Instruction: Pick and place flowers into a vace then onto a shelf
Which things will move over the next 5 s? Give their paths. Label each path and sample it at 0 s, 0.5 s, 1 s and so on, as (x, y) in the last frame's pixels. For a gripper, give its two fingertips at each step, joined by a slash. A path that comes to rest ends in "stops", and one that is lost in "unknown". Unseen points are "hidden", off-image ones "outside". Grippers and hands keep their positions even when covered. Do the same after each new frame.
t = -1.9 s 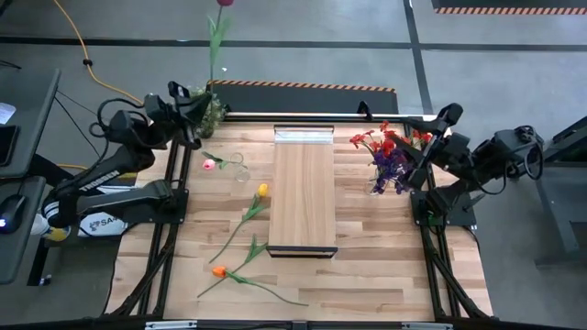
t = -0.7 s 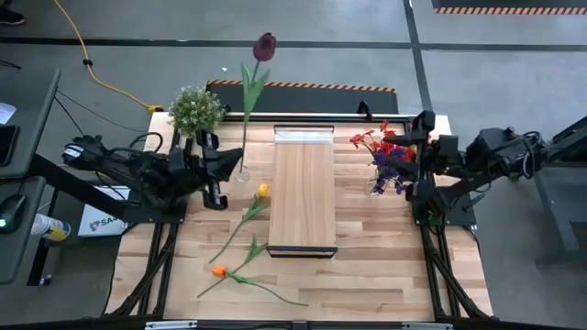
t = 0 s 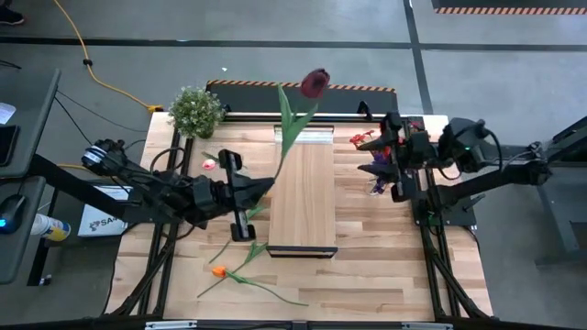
dark red tulip: (295, 122) (302, 126) (309, 131) (312, 135) (313, 135) (314, 135) (315, 135) (315, 135) (315, 135) (312, 130) (305, 125)
robot's left gripper: (273, 181)/(273, 181) (278, 186)/(278, 186) (281, 188)/(281, 188) stops
robot's right gripper: (357, 167)/(354, 150) (349, 179)/(341, 162) (330, 181)/(319, 161) (306, 183)/(296, 162) (304, 182)/(293, 159) (303, 173)/(293, 150) (298, 176)/(287, 154) (298, 182)/(285, 160) (296, 183)/(283, 162) (290, 177)/(281, 162) (286, 170)/(286, 170)

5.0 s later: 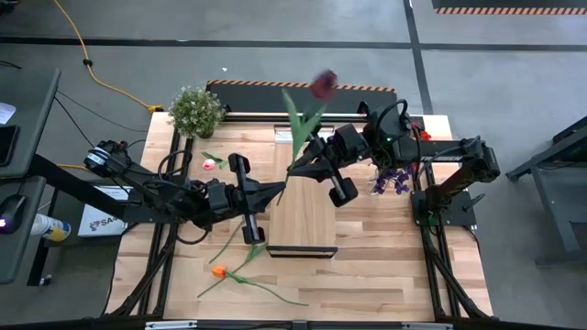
dark red tulip: (305, 125) (310, 126) (334, 116) (346, 114) (300, 159) (285, 181) (279, 185) (274, 186) (269, 184) (265, 174) (265, 173)
robot's left gripper: (284, 187)/(284, 187) (282, 177)/(284, 185) (260, 187)/(263, 197) (257, 184)/(260, 195) (257, 184)/(260, 195) (263, 189)/(265, 199) (269, 199)/(270, 209) (272, 202)/(273, 212) (281, 199)/(282, 208) (278, 202)/(278, 211) (277, 201)/(278, 211)
robot's right gripper: (286, 170)/(286, 170) (289, 166)/(289, 166) (309, 145)/(309, 145) (328, 159)/(328, 159) (306, 203)/(306, 203) (292, 219)/(292, 219) (284, 220)/(284, 220) (281, 219)/(281, 219) (279, 221)/(279, 221) (279, 213)/(279, 213) (280, 213)/(280, 213)

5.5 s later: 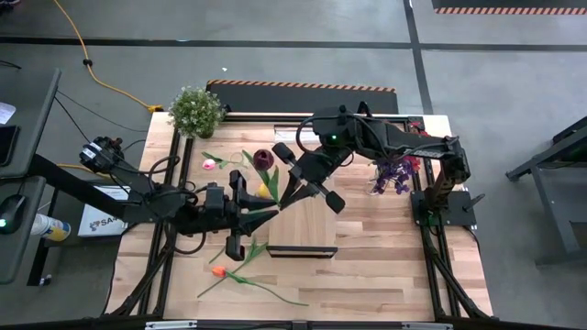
dark red tulip: (265, 172) (264, 174) (260, 175) (258, 179) (259, 182) (243, 166) (216, 127) (218, 98) (239, 82) (247, 90) (247, 96)
robot's left gripper: (278, 203)/(278, 213) (278, 204)/(278, 213) (278, 198)/(279, 207) (284, 197)/(284, 200) (284, 196)/(284, 197) (274, 183)/(275, 184) (240, 136)/(240, 137) (245, 99)/(246, 100) (250, 90)/(251, 91) (255, 105)/(256, 106) (255, 116)/(256, 116)
robot's right gripper: (279, 210)/(279, 210) (277, 209)/(277, 209) (275, 209)/(275, 209) (274, 212)/(274, 212) (274, 212)/(273, 212) (291, 217)/(280, 206) (307, 216)/(292, 202) (306, 206)/(293, 190) (312, 190)/(302, 173) (310, 182)/(303, 164) (311, 181)/(303, 163)

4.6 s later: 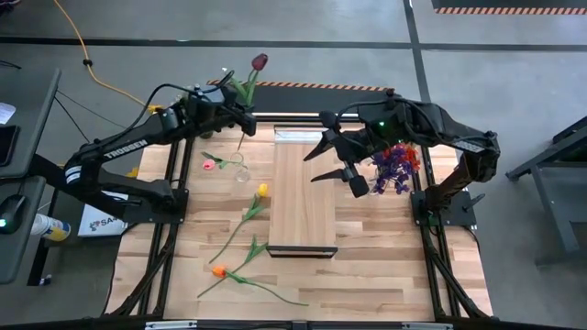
dark red tulip: (249, 93) (247, 97) (245, 101) (244, 106) (244, 112) (245, 115) (245, 118) (245, 121) (243, 125) (238, 126) (238, 126)
robot's left gripper: (254, 107)/(254, 108) (254, 115)/(255, 115) (250, 113)/(250, 114) (248, 117)/(248, 117) (249, 125)/(250, 126) (248, 128)/(249, 128) (248, 131)/(251, 132) (250, 135)/(252, 137) (247, 139)/(248, 140) (242, 141)/(244, 142) (242, 141)/(244, 142)
robot's right gripper: (310, 181)/(303, 163) (311, 181)/(303, 163) (310, 173)/(303, 156) (310, 173)/(303, 155) (308, 168)/(302, 150) stops

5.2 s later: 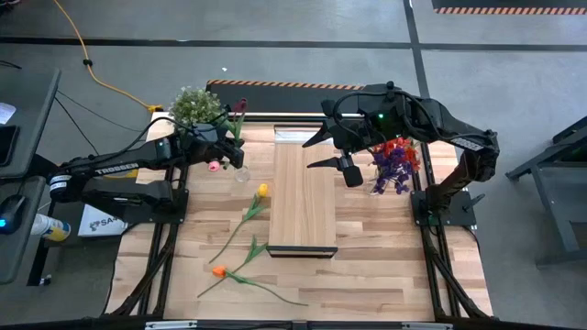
dark red tulip: (238, 126) (242, 135) (254, 149) (252, 145) stops
robot's left gripper: (242, 141)/(244, 142) (240, 140)/(245, 142) (238, 133)/(246, 139) (228, 108)/(236, 116) (238, 135)/(239, 148) (239, 178)/(242, 191) (228, 219)/(239, 227) (226, 226)/(238, 235) (222, 235)/(232, 243) (230, 239)/(239, 247) (232, 236)/(240, 246)
robot's right gripper: (306, 166)/(301, 149) (306, 166)/(301, 149) (307, 167)/(302, 150) (307, 167)/(302, 150) (307, 166)/(302, 149) (306, 162)/(302, 144) (306, 162)/(302, 145) (306, 163)/(302, 145) (303, 159)/(299, 142) (300, 155)/(296, 138) (299, 155)/(296, 137)

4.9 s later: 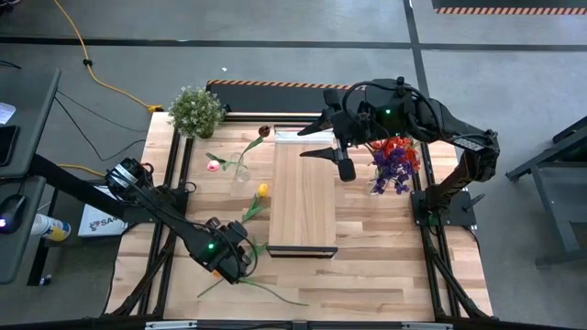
yellow tulip: (248, 215) (248, 215) (248, 215) (250, 219) (250, 222) (247, 222) (239, 225) (230, 239) (234, 225) (213, 171) (196, 128)
robot's left gripper: (231, 237)/(240, 247) (231, 228)/(240, 237) (235, 228)/(244, 236) (237, 232)/(242, 236) (238, 234)/(239, 235) (237, 230)/(237, 230) (225, 234)/(225, 234) (211, 257)/(211, 257) (228, 250)/(228, 251) (234, 207)/(234, 207) (198, 146)/(198, 146)

